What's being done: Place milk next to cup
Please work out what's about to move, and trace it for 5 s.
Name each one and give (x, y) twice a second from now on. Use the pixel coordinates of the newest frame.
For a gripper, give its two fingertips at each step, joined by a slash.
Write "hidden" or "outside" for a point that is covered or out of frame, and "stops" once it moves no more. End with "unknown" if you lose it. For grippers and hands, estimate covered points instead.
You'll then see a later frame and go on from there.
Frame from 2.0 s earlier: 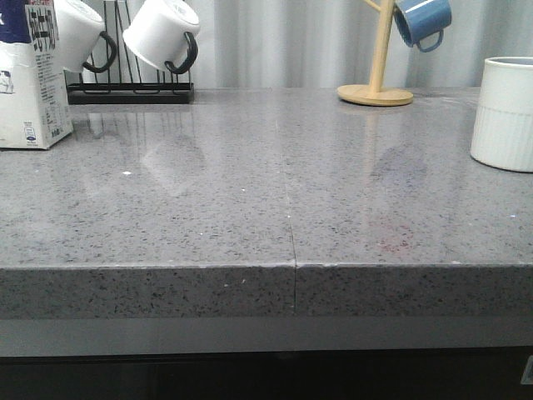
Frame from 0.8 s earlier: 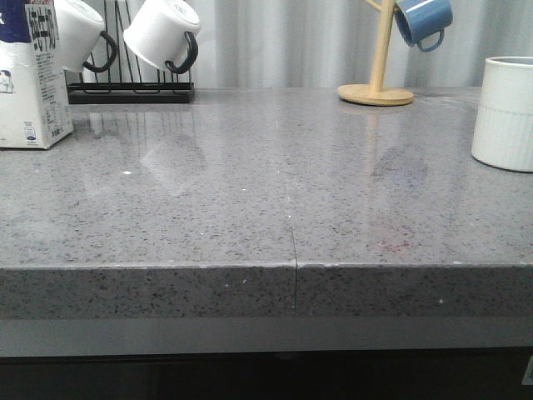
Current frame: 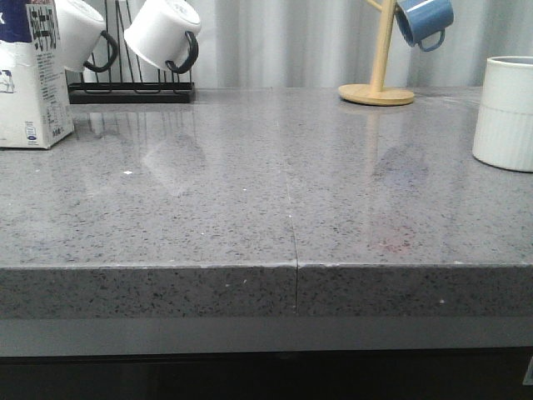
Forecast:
white ribbed HOME mug: (518, 114) (518, 114) (509, 99) (497, 80) (344, 52) (291, 99) (289, 109) stops
robot's right gripper: outside outside outside outside (399, 67)/(402, 66) (333, 115)/(336, 115) (323, 120)/(344, 119) (413, 100)/(415, 100) outside outside outside

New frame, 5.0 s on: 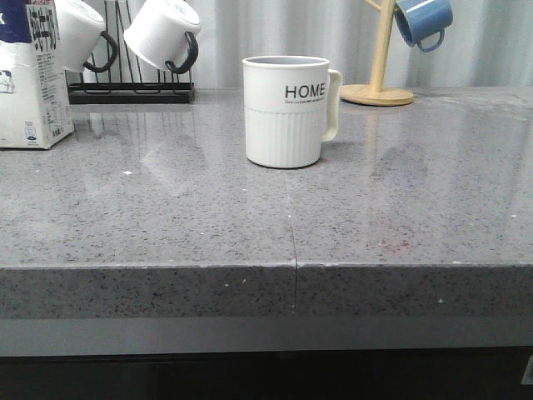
blue and white milk carton: (27, 70) (27, 70) (27, 70) (24, 69) (50, 59) (120, 35) (172, 62) (193, 74) (197, 74) (200, 75) (202, 76)
robot's left gripper: outside outside outside/(27, 20) (10, 53)/(70, 51) (19, 33)/(63, 31) outside (204, 50)/(244, 41) (201, 56)/(258, 43) (176, 39)/(233, 29) outside outside

